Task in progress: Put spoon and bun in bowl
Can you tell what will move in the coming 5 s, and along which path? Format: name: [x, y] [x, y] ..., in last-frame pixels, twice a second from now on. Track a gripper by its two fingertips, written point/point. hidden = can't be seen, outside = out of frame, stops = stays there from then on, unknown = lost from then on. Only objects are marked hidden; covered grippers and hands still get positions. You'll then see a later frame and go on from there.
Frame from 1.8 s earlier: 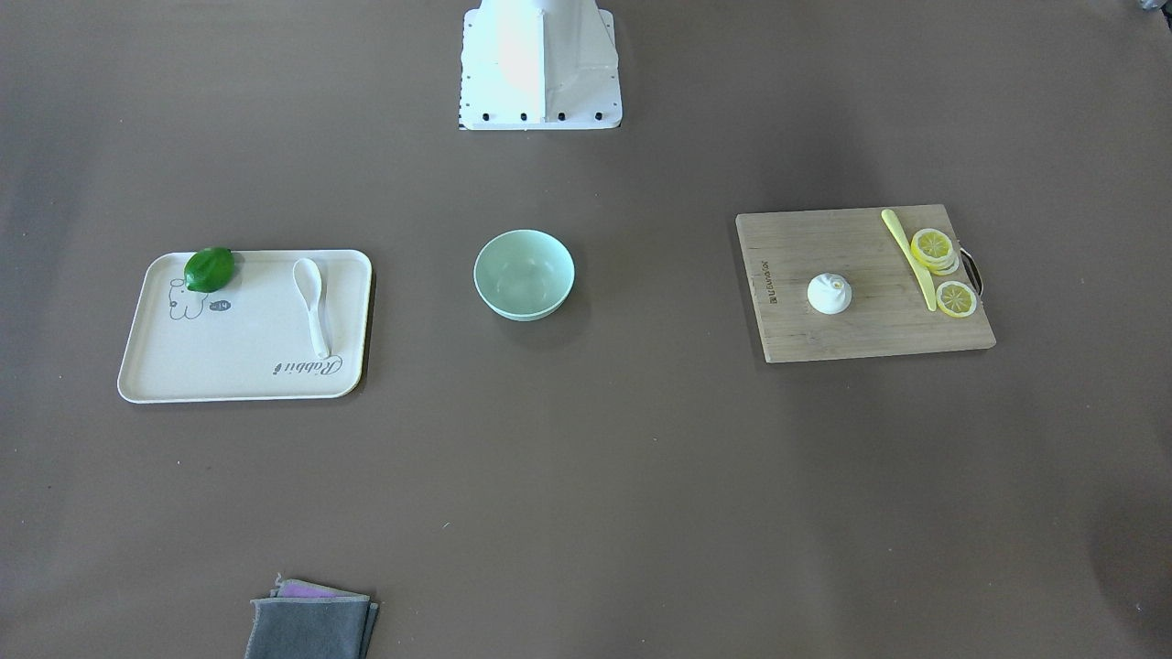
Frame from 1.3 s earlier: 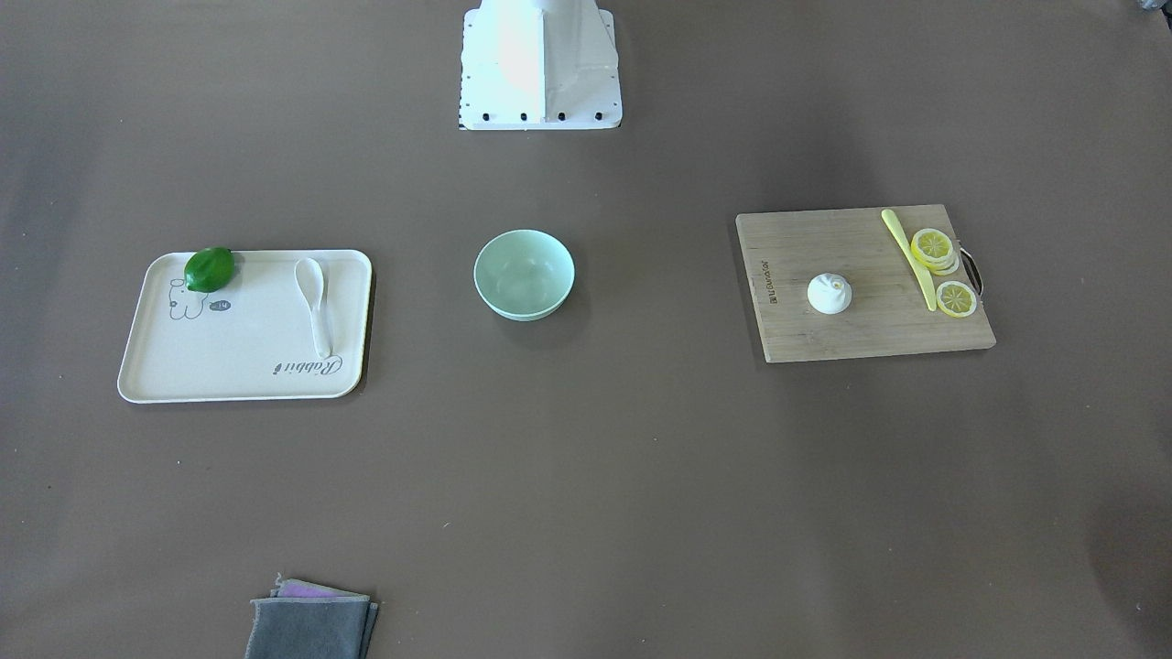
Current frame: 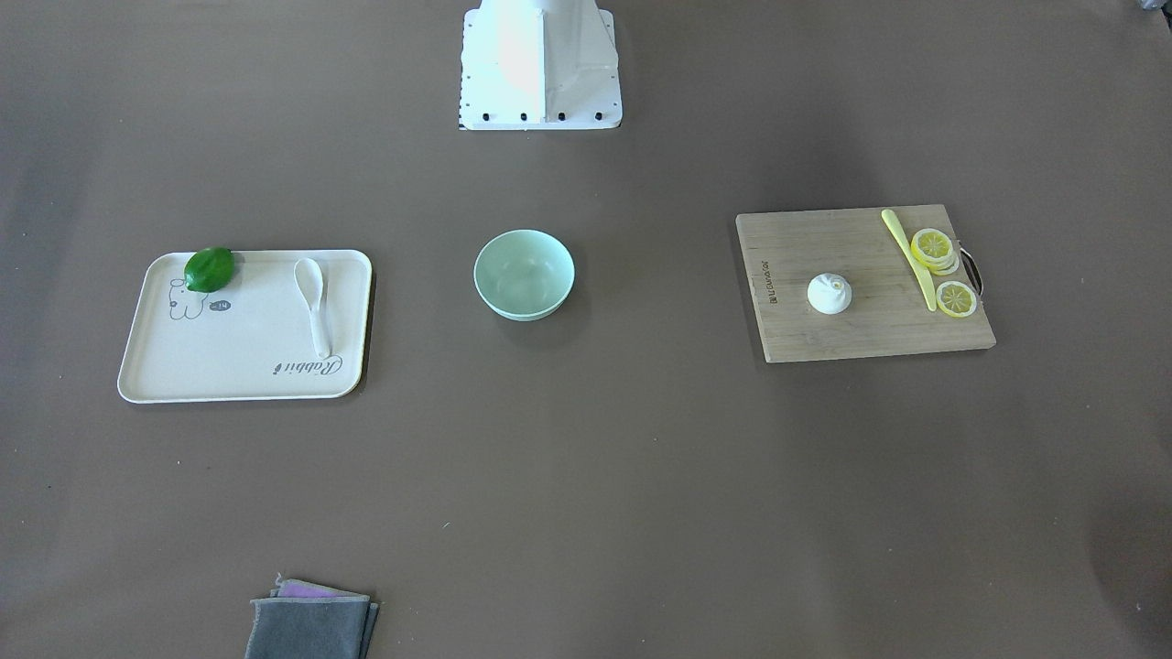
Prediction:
white bun: [830, 293] [830, 293] [830, 293] [830, 293] [830, 293] [830, 293] [830, 293] [830, 293] [829, 293] [819, 293] [785, 291]
robot's left gripper: outside outside outside [1162, 286]/[1083, 271] [1025, 326]/[950, 302] [910, 333]/[839, 314] [885, 318]/[819, 301] [867, 296]/[807, 279] [859, 293]/[803, 277] [828, 289]/[814, 285] [782, 293]/[768, 288]
robot's right gripper: outside outside outside outside outside outside [53, 298]/outside [74, 296]/outside [82, 296]/[7, 311] [98, 294]/[24, 311] [148, 299]/[75, 315]

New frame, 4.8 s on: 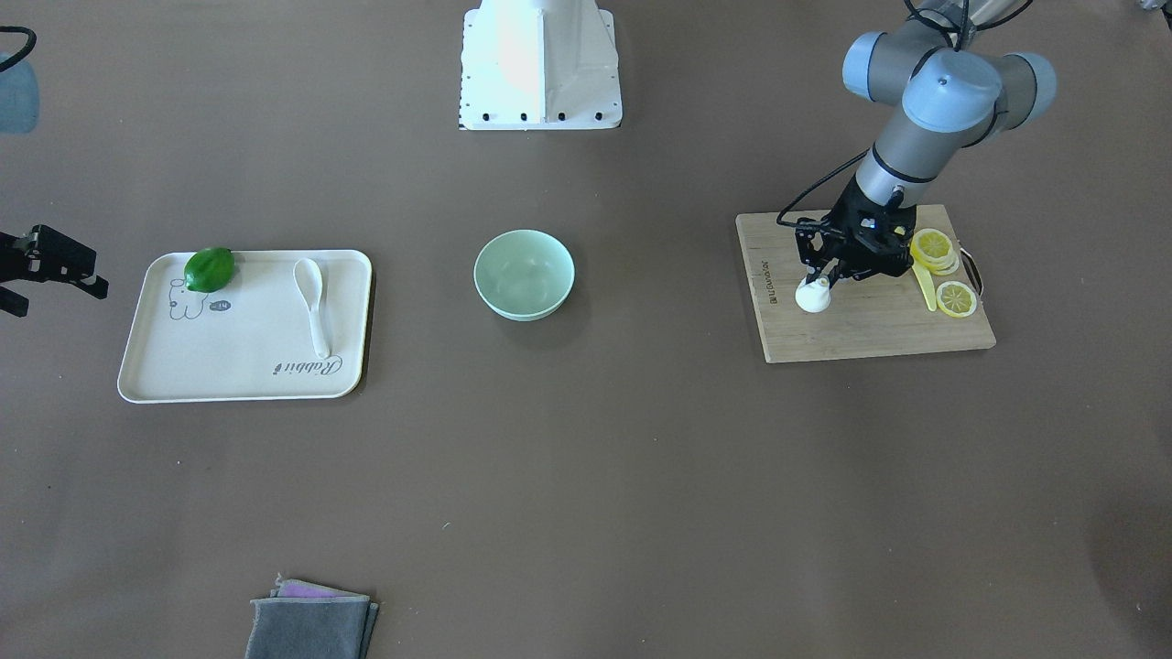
white bun: [813, 293] [739, 287] [665, 281] [623, 278] [620, 278] [617, 280] [609, 283] [569, 265] [545, 263] [527, 264] [524, 276]
white spoon: [311, 300] [311, 300] [311, 300] [311, 300] [311, 300] [312, 301] [314, 304] [327, 302] [364, 297] [403, 292] [445, 288]
robot's left gripper: [808, 290]/[794, 285] [724, 289]/[713, 286] [655, 275]/[645, 272] [629, 271]/[619, 269] [628, 272]/[618, 270] [629, 273]/[619, 271] [621, 277]/[611, 274] [580, 259]/[570, 256] [555, 259]/[546, 256] [560, 260]/[519, 251] [581, 268]/[515, 253]
robot's right gripper: [122, 295]/[48, 312] [200, 302]/[128, 318] [308, 301]/[240, 321] [349, 300]/[283, 322] [342, 313]/[282, 331] [332, 320]/[304, 328] [329, 323]/[317, 326] [342, 317]/[329, 320] [376, 313]/[364, 316] [420, 300]/[407, 303] [458, 291]/[445, 294]

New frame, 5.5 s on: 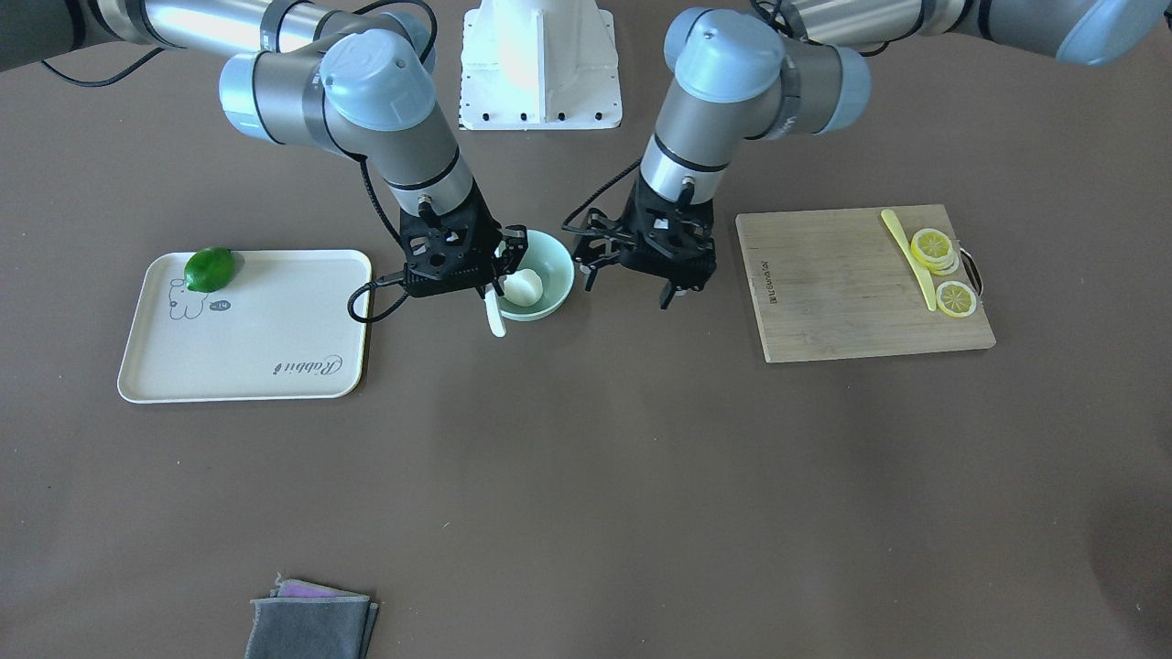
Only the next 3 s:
white spoon: [489, 284] [506, 294] stops
robot's left gripper: [686, 310]/[617, 292] [793, 316]/[722, 296] [926, 333]/[850, 308] [1136, 353]/[1046, 326] outside/[1160, 311] outside outside
robot's right gripper: [513, 294]/[500, 296] [536, 296]/[513, 300] [529, 308]/[456, 321] [334, 365]/[253, 380] [72, 378]/outside outside outside

